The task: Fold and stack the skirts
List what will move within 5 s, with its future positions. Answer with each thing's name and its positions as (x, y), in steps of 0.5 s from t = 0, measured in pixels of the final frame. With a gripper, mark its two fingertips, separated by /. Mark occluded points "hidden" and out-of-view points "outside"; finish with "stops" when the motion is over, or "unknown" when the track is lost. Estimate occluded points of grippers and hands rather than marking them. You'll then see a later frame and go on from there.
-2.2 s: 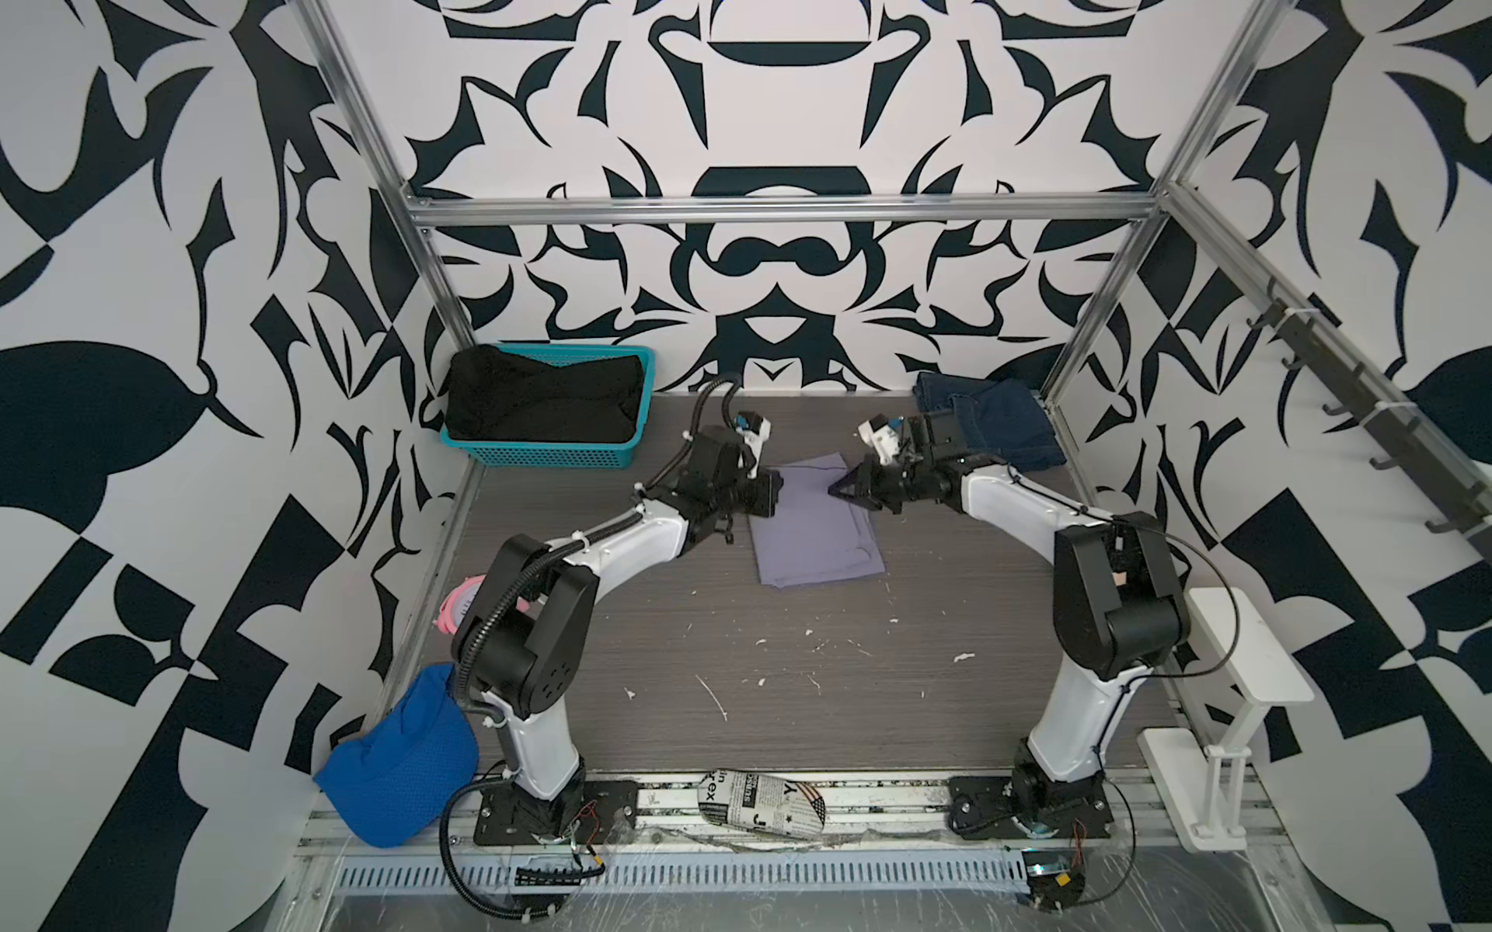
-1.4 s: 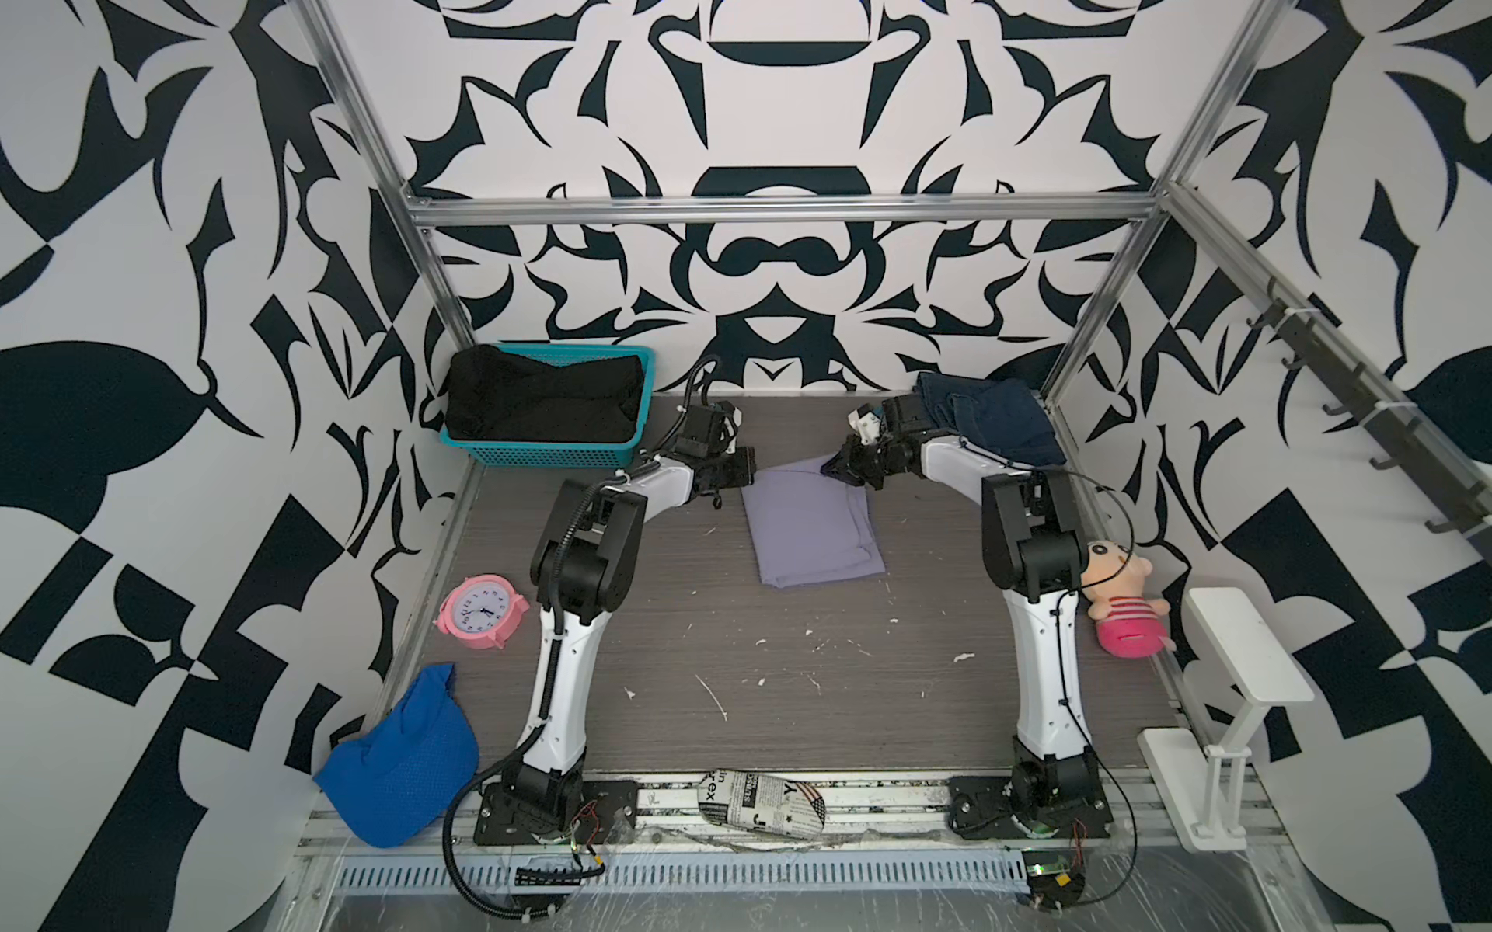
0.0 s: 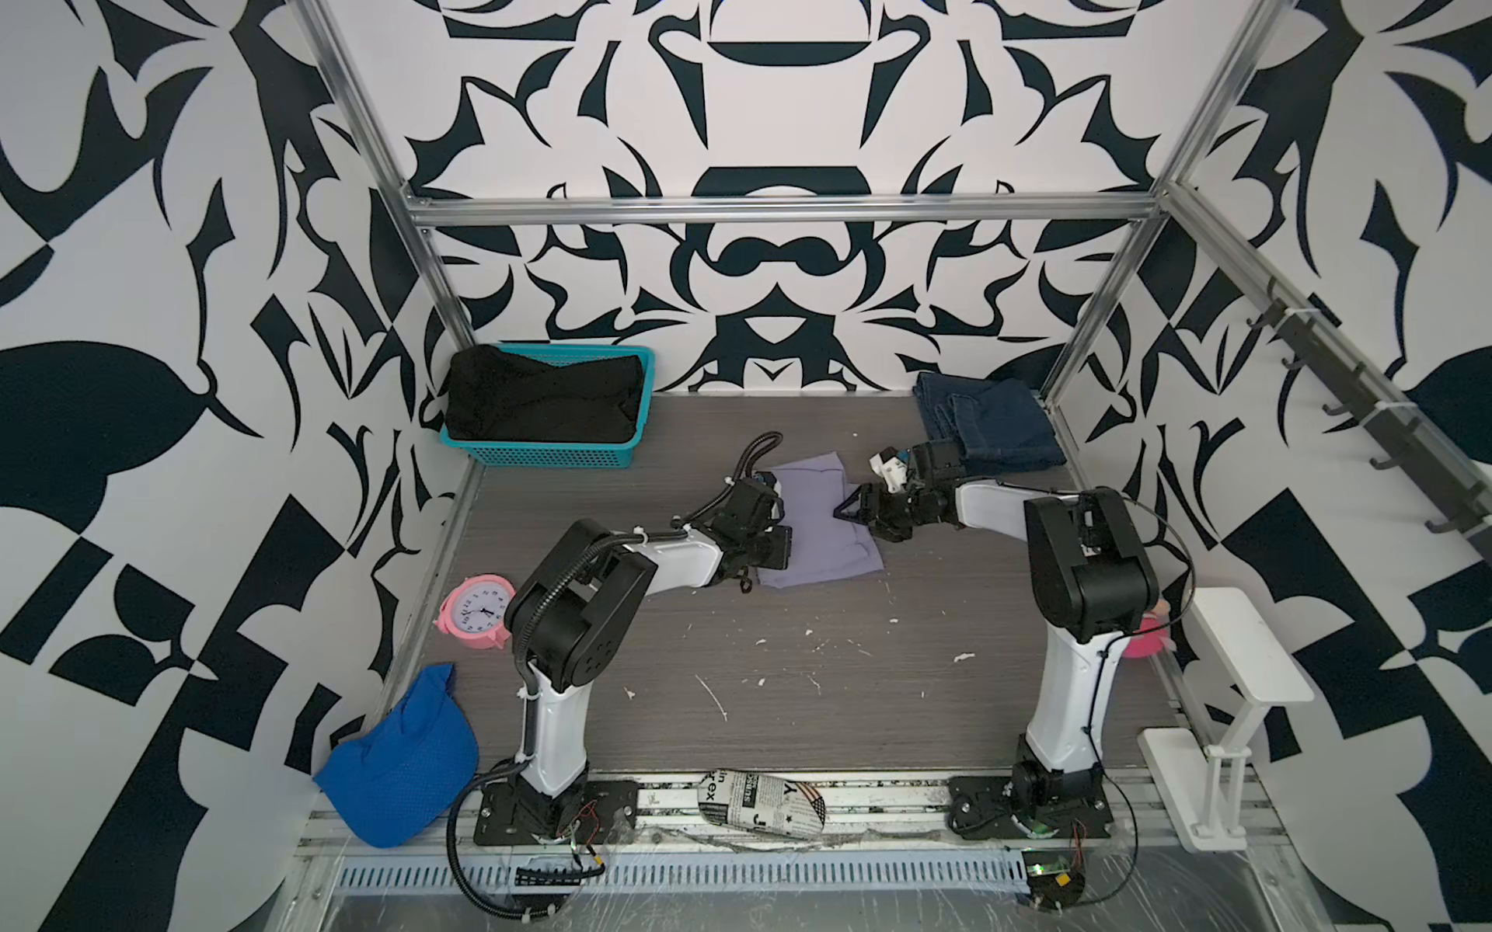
lavender skirt: (814, 522) (849, 478) (883, 434) (931, 392) (975, 366) (983, 368) (978, 384) (974, 406) (981, 423) stops
left gripper: (790, 536)/(786, 564) (773, 530)/(769, 563) (756, 523)/(753, 562) (745, 520)/(743, 562) (743, 521)/(740, 562) (740, 523)/(738, 565) stops
right gripper: (835, 506)/(839, 517) (873, 461)/(879, 475) (912, 416)/(918, 433) (959, 373)/(966, 391) (997, 349)/(1004, 365) (996, 353)/(1003, 369) (980, 368)/(987, 384) (964, 391)/(973, 407) (988, 357)/(989, 379) (991, 386)/(997, 405) (991, 403)/(1000, 421)

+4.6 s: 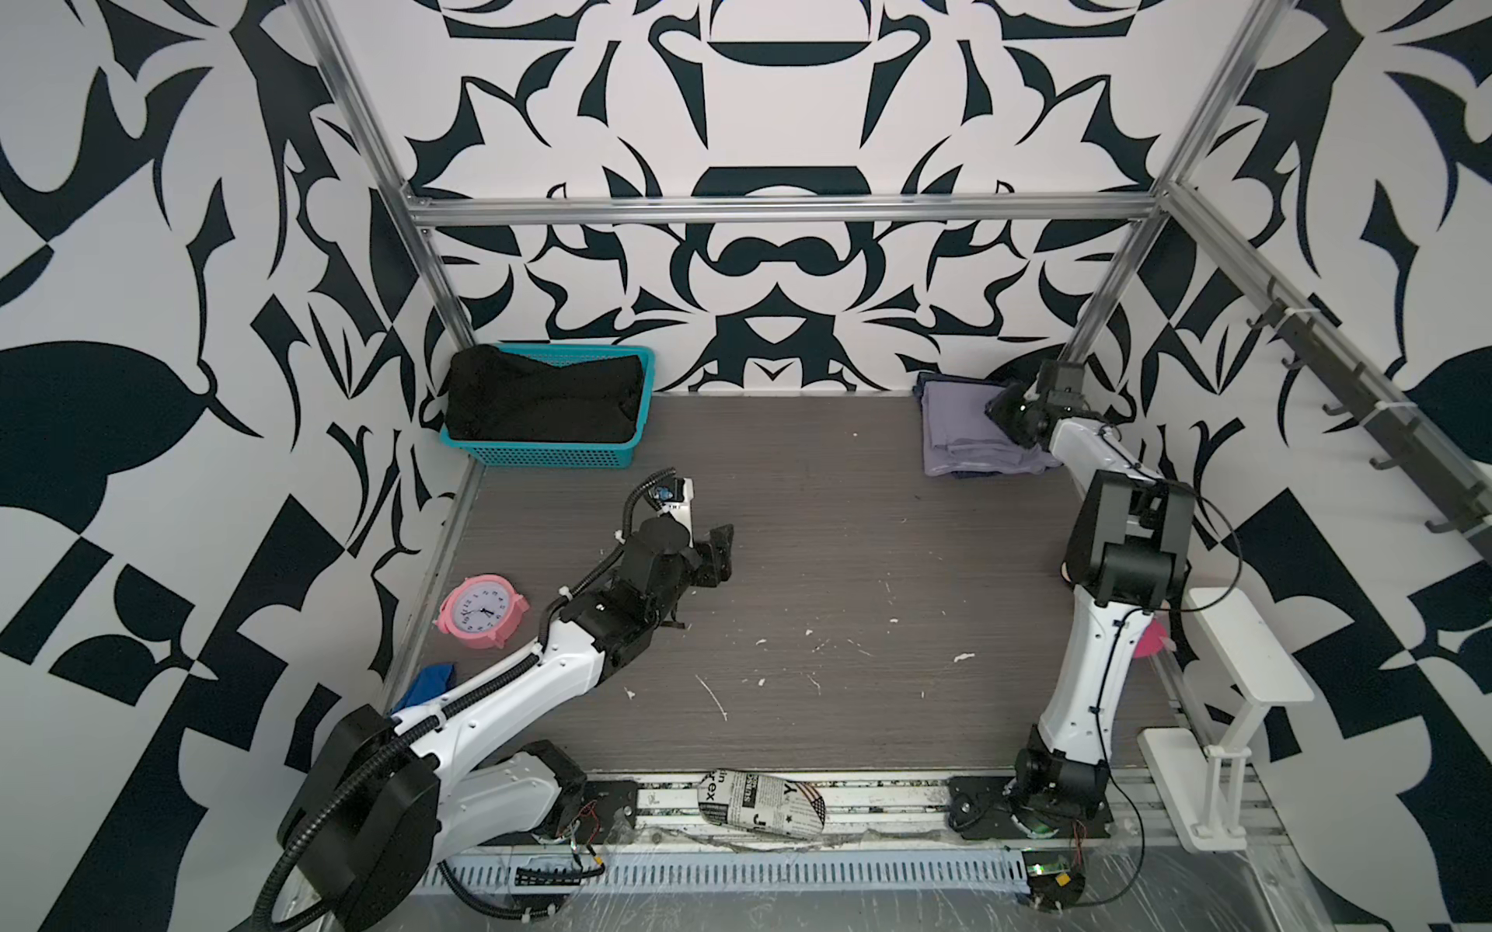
left gripper: (732, 529)/(730, 573) (735, 529)/(733, 573) (737, 528)/(734, 572) (731, 514)/(729, 560) (706, 462)/(707, 504) (654, 388)/(662, 418) (606, 379)/(609, 402) (610, 392)/(611, 418) (586, 374)/(589, 398) (588, 341)/(596, 370) (598, 334)/(605, 365)
right gripper: (986, 405)/(995, 422) (992, 403)/(1001, 420) (997, 419)/(1007, 438) (1005, 434)/(1015, 453) (938, 426)/(950, 447) (788, 449)/(803, 474) (783, 457)/(799, 480) (785, 462)/(801, 485) (780, 467)/(798, 489) (771, 464)/(789, 487) (765, 462)/(783, 485)

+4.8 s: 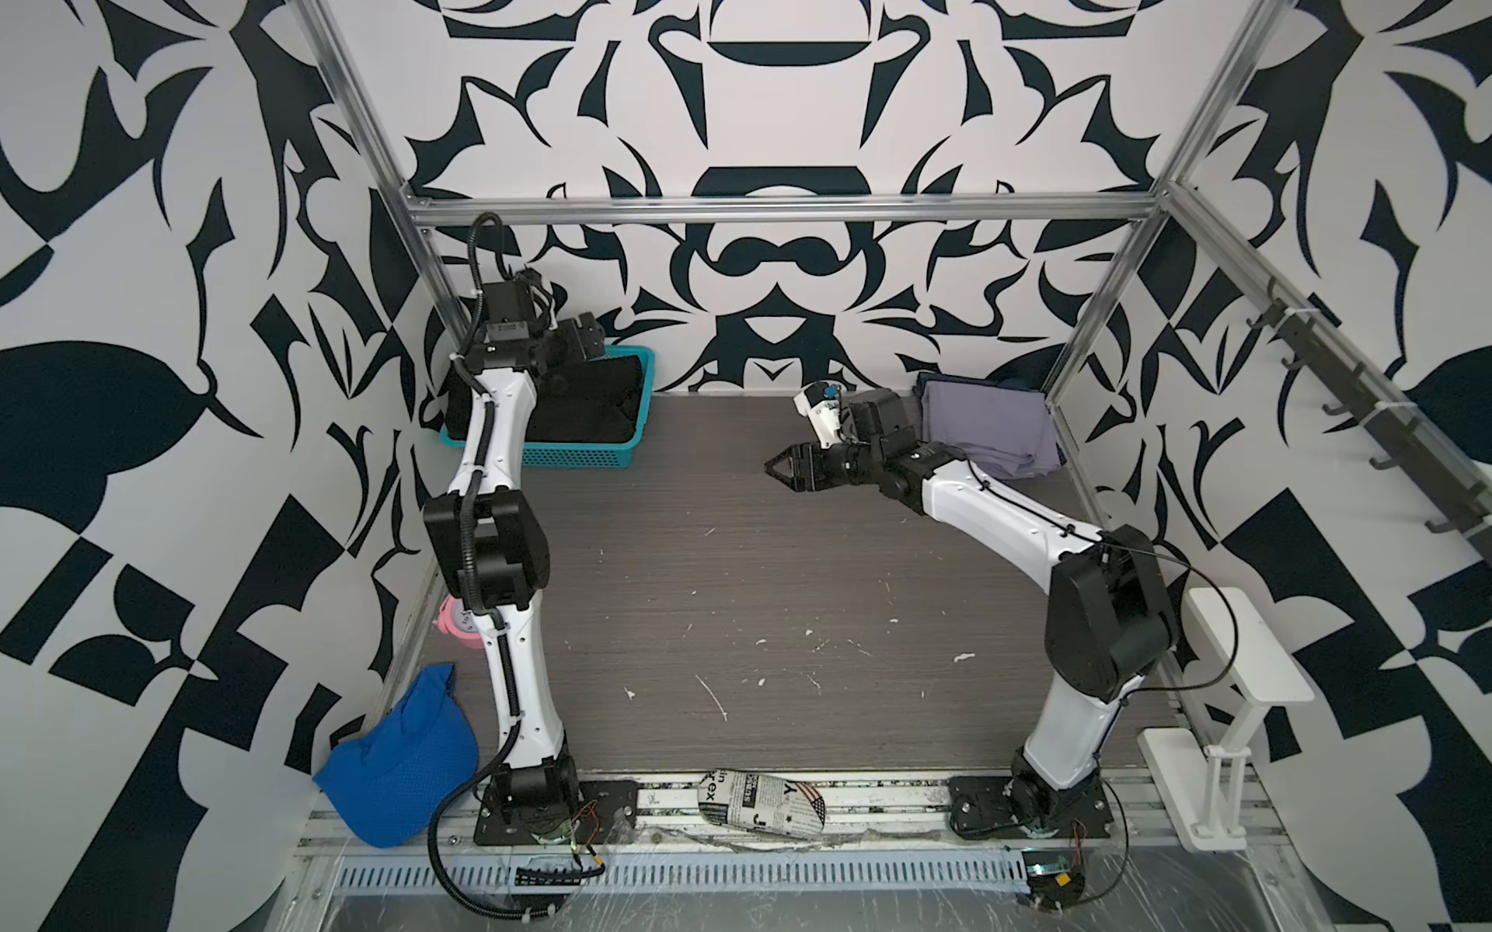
black skirt: (541, 396) (541, 396) (541, 396) (539, 395) (543, 388) (583, 349) (670, 319) (797, 451) (794, 506) (793, 538) (793, 538)
left gripper: (594, 319)/(604, 352) (603, 357)/(608, 386) (612, 395)/(612, 420) (609, 401)/(607, 426) (595, 365)/(594, 394) (582, 282)/(584, 315) (656, 257)/(656, 294) (773, 392)/(767, 425) (746, 440)/(742, 475) (734, 464)/(730, 499) (757, 453)/(752, 478)
right gripper: (765, 461)/(783, 485) (765, 463)/(783, 487) (765, 465)/(783, 489) (763, 466)/(783, 489) (760, 466)/(781, 489) (760, 466)/(781, 489) (783, 463)/(802, 489) (871, 453)/(884, 490) (854, 470)/(862, 504) (836, 471)/(838, 503) (828, 444)/(833, 467)

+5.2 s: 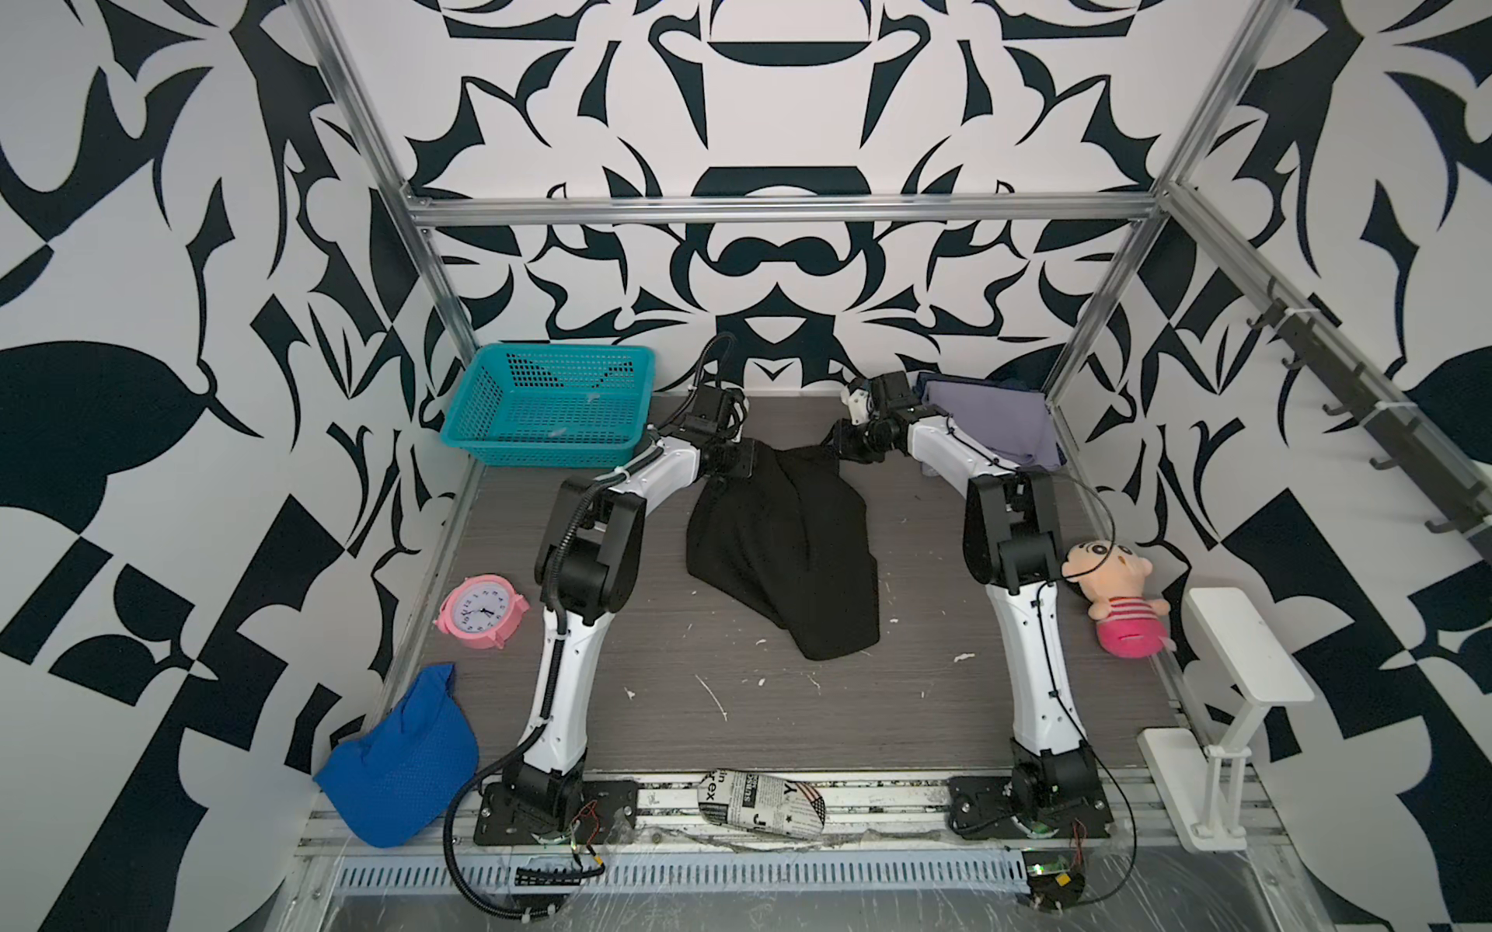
black skirt: (793, 538) (781, 506) (787, 443) (807, 511) (831, 569) (837, 603) (836, 613) (847, 596) (864, 569) (880, 541) (887, 538)
left gripper: (755, 454)/(751, 473) (713, 408)/(709, 424) (665, 416)/(660, 434) (700, 441)/(693, 462) (741, 443)/(723, 478) (750, 480)/(735, 507) (763, 508)/(753, 527) (767, 511)/(753, 536) (755, 512)/(734, 548) (744, 512)/(715, 559) (817, 547)/(792, 586)
right gripper: (830, 433)/(837, 452) (846, 403)/(849, 419) (936, 360)/(934, 381) (927, 385)/(925, 406) (862, 426)/(864, 446) (834, 447)/(840, 464) (832, 451)/(839, 467) (845, 448)/(851, 464) (871, 440)/(875, 458) (897, 433)/(900, 451) (890, 429)/(893, 447)

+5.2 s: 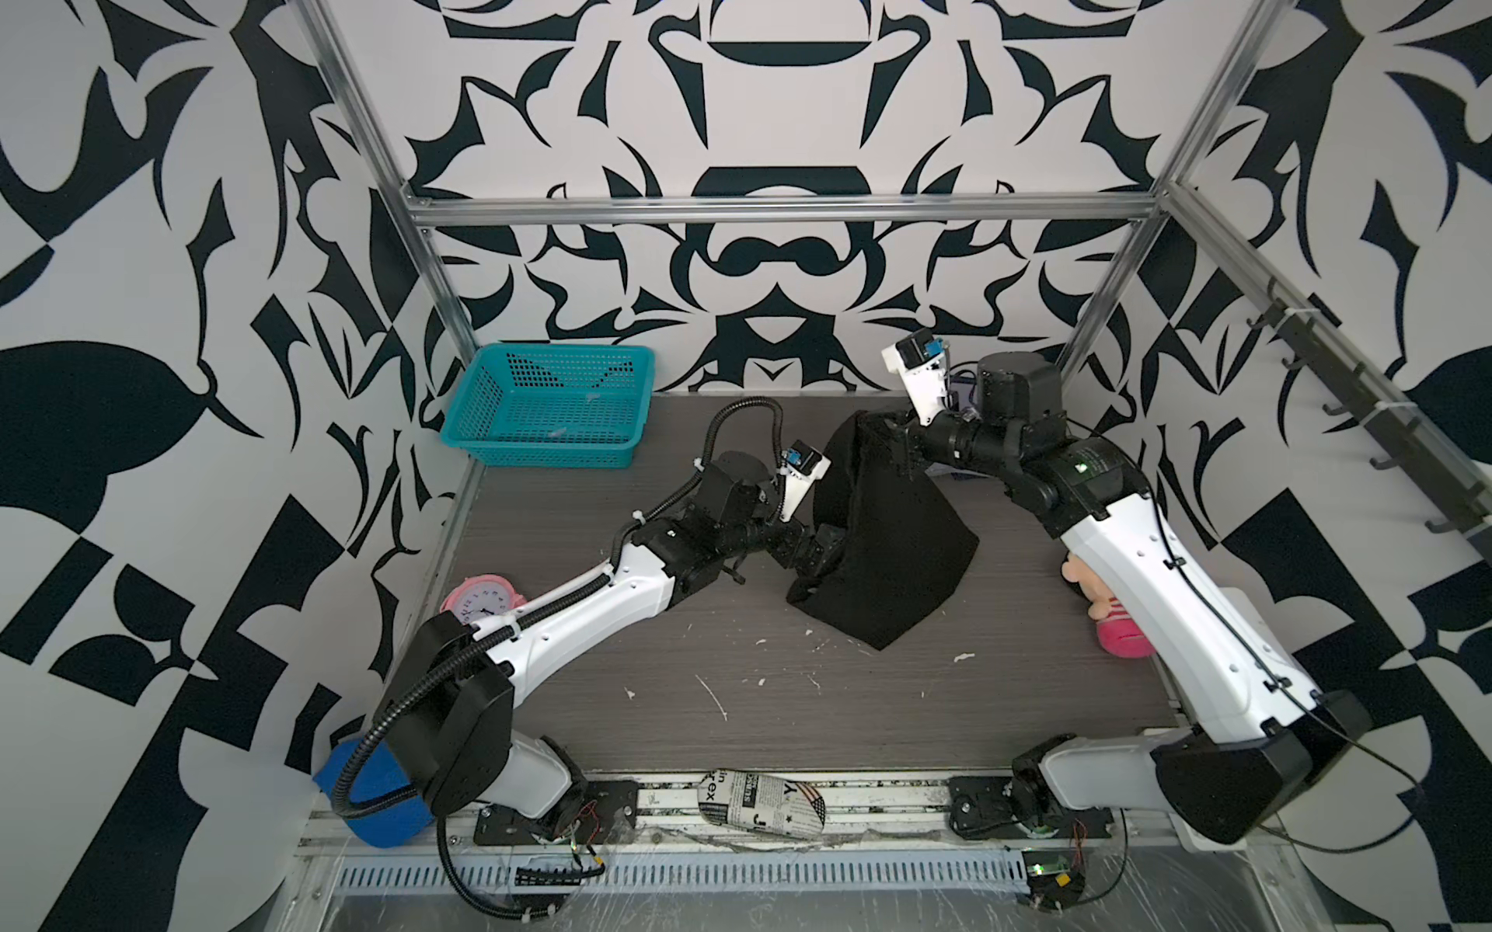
black skirt: (884, 538) (881, 538) (883, 527) (894, 546) (861, 544) (827, 542) (802, 554) (790, 559) (790, 559) (783, 539) (792, 542)
left gripper: (839, 541)/(823, 576) (828, 527)/(812, 556) (808, 531)/(798, 552) (815, 577)/(799, 602) (784, 552)/(768, 584) (749, 527)/(734, 564) (701, 532)/(696, 569) (672, 540)/(672, 572) (660, 536)/(659, 568) (642, 511)/(640, 542) (673, 557)/(671, 583)
right gripper: (888, 429)/(891, 447) (888, 429)/(891, 447) (927, 437)/(928, 460) (932, 440)/(932, 464) (856, 382)/(861, 410) (792, 346)/(801, 379) (842, 476)/(848, 510) (857, 642)/(863, 672) (829, 699)/(836, 721) (855, 618)/(858, 640) (899, 585)/(902, 610)

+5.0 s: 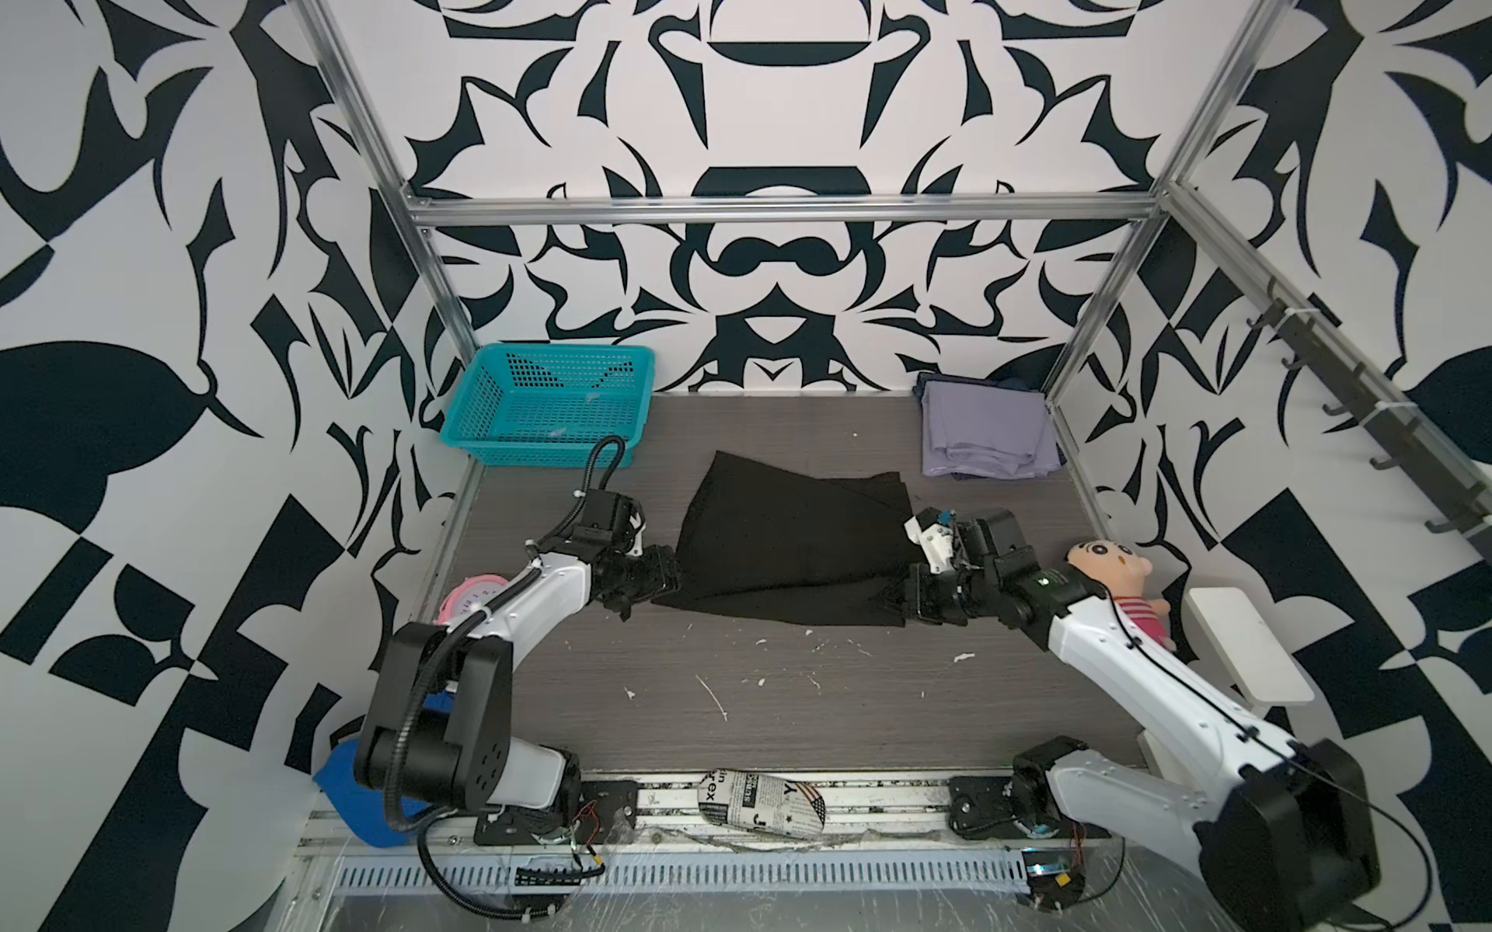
black skirt: (793, 543) (807, 543) (807, 543) (812, 539) (808, 525) (801, 509) (809, 517) (800, 506) (807, 396) (781, 515) (787, 538)
left gripper: (676, 562)/(674, 587) (690, 571)/(688, 592) (685, 566)/(683, 589) (694, 571)/(692, 591) (683, 546)/(683, 570) (638, 452)/(642, 485) (629, 458)/(636, 493) (650, 419)/(650, 452) (653, 345)/(655, 375) (655, 550)/(648, 585) (668, 519)/(667, 553)
right gripper: (902, 585)/(904, 610) (918, 573)/(921, 596) (916, 555)/(918, 578) (926, 549)/(929, 572) (940, 523)/(940, 546) (976, 441)/(982, 460) (984, 441)/(991, 461) (965, 410)/(963, 436) (951, 340)/(944, 366) (914, 557)/(925, 587) (886, 526)/(892, 559)

